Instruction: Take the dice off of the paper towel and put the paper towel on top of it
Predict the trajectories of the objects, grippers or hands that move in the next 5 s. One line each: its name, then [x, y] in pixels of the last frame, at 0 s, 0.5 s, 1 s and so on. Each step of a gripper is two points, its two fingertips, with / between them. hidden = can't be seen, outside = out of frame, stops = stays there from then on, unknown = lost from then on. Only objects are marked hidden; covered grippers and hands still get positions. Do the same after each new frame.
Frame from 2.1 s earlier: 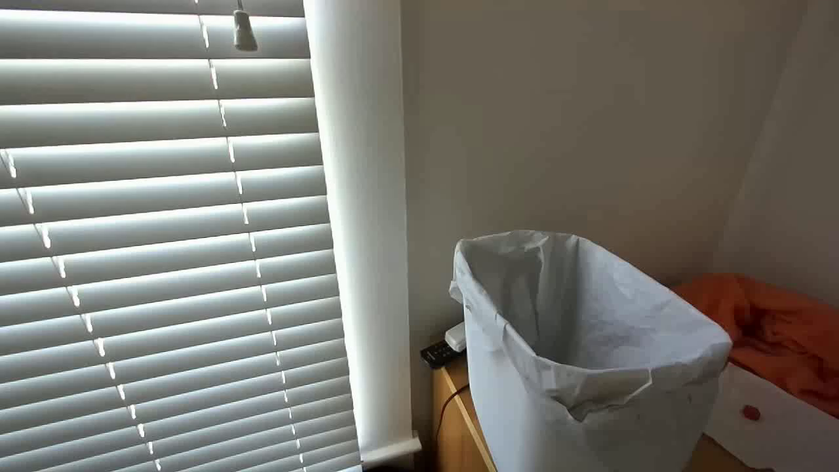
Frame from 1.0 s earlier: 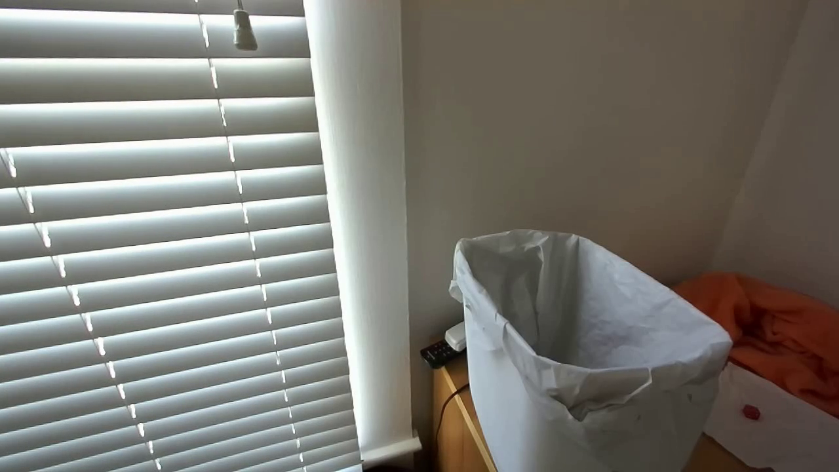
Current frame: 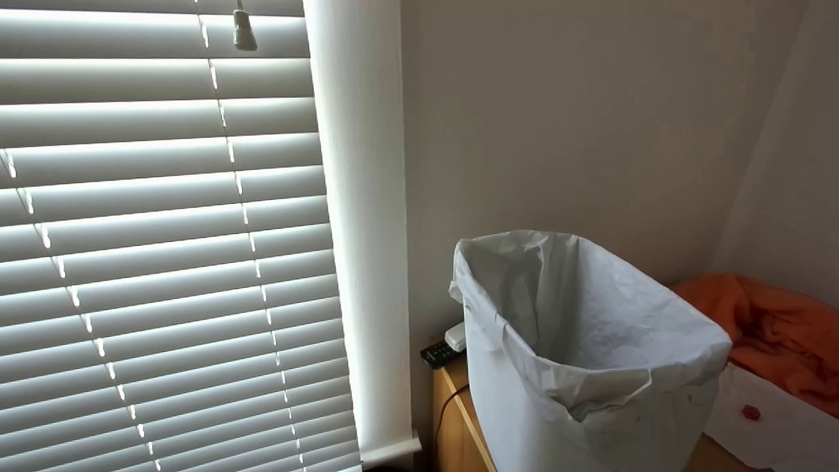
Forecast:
black robot gripper: outside outside outside outside [838, 443]/[823, 414] [825, 439]/[787, 408] [812, 435]/[750, 402] [796, 430]/[730, 399] [778, 424]/[721, 398] [764, 419]/[736, 405] [753, 406]/[736, 397]

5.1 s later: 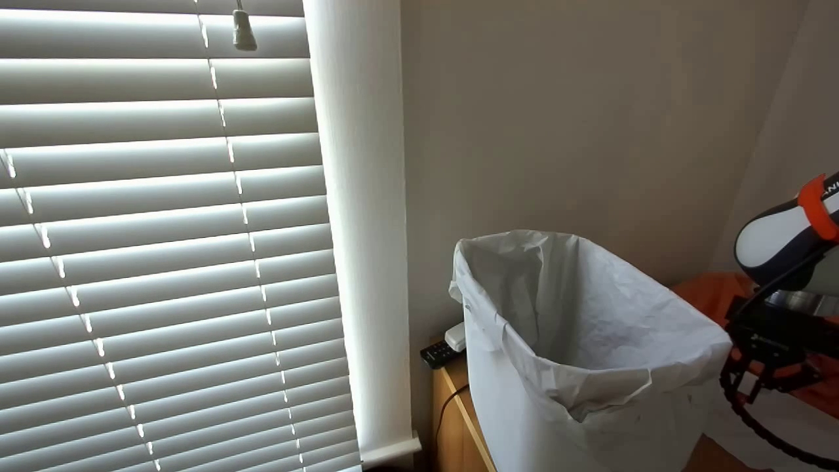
white paper towel: [779, 423] [779, 423] [779, 423] [779, 423] [779, 423] [779, 423] [779, 423] [779, 423] [777, 424] [760, 429] [723, 434]
black robot gripper: [750, 401]/[733, 392] [716, 386]/[699, 376] [683, 408]/[667, 399] [677, 428]/[661, 419] [686, 430]/[659, 416] [715, 426]/[658, 401] [727, 419]/[672, 396] [713, 420]/[682, 405] [695, 407]/[689, 403] [682, 397]/[675, 393] [676, 403]/[669, 399]

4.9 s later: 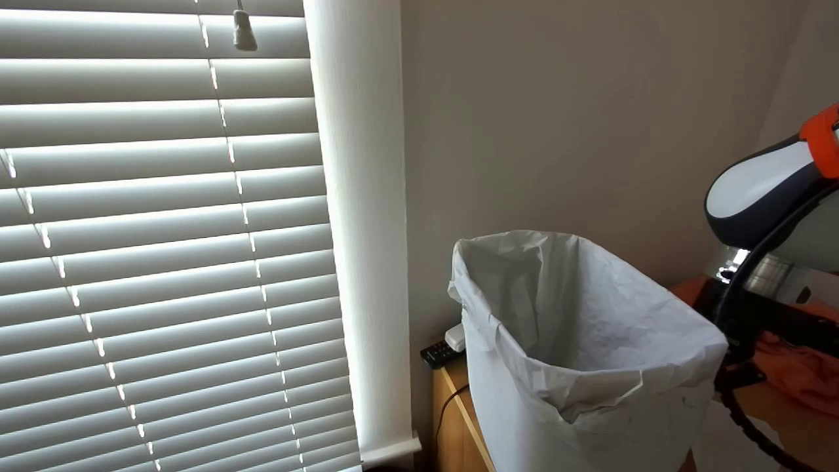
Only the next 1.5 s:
black robot gripper: [675, 403]/[669, 399] [685, 406]/[672, 399] [728, 399]/[671, 370] [738, 364]/[699, 340]

